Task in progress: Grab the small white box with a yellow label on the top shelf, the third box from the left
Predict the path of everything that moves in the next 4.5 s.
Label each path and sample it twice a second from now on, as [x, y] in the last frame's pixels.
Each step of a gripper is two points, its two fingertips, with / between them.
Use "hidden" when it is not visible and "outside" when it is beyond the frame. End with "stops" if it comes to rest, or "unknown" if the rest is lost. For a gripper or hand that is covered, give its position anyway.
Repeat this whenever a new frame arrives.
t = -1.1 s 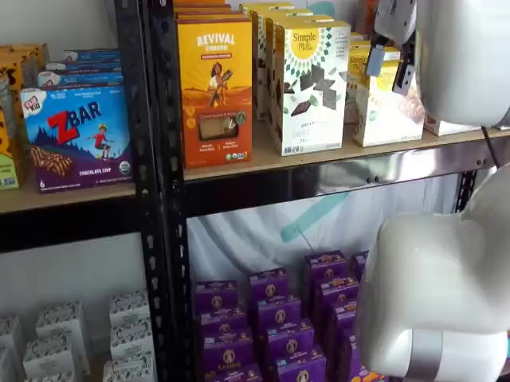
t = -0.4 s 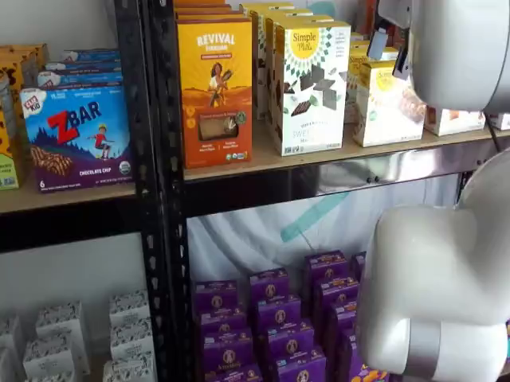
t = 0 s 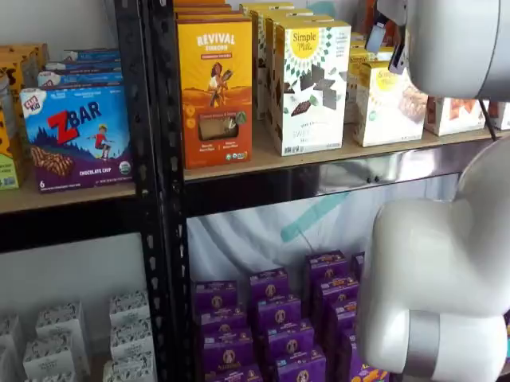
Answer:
small white box with yellow label: [389, 103] [389, 103] [389, 103] [390, 103] [391, 103] [393, 103] [394, 104] [396, 104] [403, 104] [415, 113]
robot gripper: [371, 51]/[395, 72] [369, 52]/[390, 75] [371, 61]/[394, 83] [372, 68]/[394, 90] [372, 75]/[392, 95] [375, 81]/[388, 95] [377, 84]/[387, 95] [378, 86]/[386, 95] [383, 85]/[392, 94] [397, 92]/[406, 102]

